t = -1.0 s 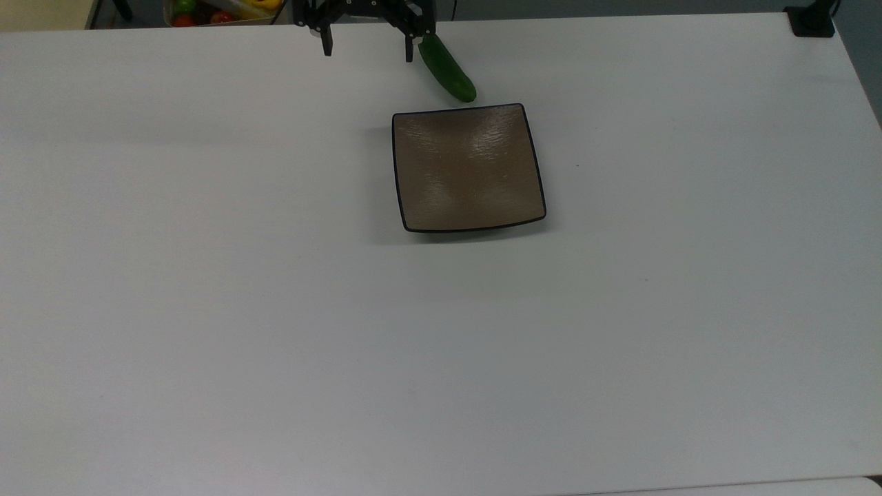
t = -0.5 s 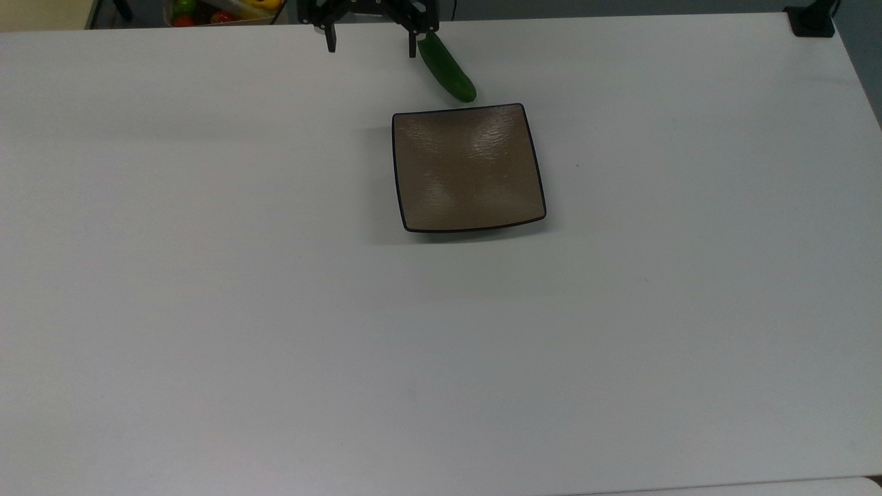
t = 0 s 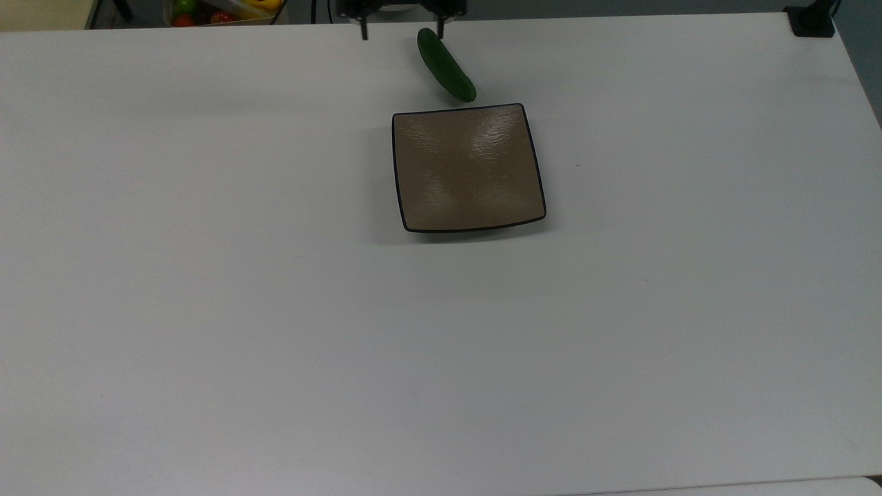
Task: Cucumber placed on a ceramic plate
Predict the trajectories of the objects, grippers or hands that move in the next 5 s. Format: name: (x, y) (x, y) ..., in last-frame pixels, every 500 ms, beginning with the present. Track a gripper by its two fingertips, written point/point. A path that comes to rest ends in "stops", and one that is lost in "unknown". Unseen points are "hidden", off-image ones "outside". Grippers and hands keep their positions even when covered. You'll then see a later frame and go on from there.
green cucumber: (446, 65) (446, 65) (447, 65) (448, 65) (456, 68) (456, 56) (461, 126) (463, 164) stops
black two-finger gripper: (365, 39)/(441, 37) (409, 43)/(470, 32) (421, 63)/(472, 48) (437, 84)/(473, 68) (444, 83)/(470, 71) (444, 73)/(473, 61) (442, 123)/(481, 115) (436, 149)/(493, 142) (413, 131)/(484, 130) (354, 67)/(432, 72) (349, 56)/(427, 62)

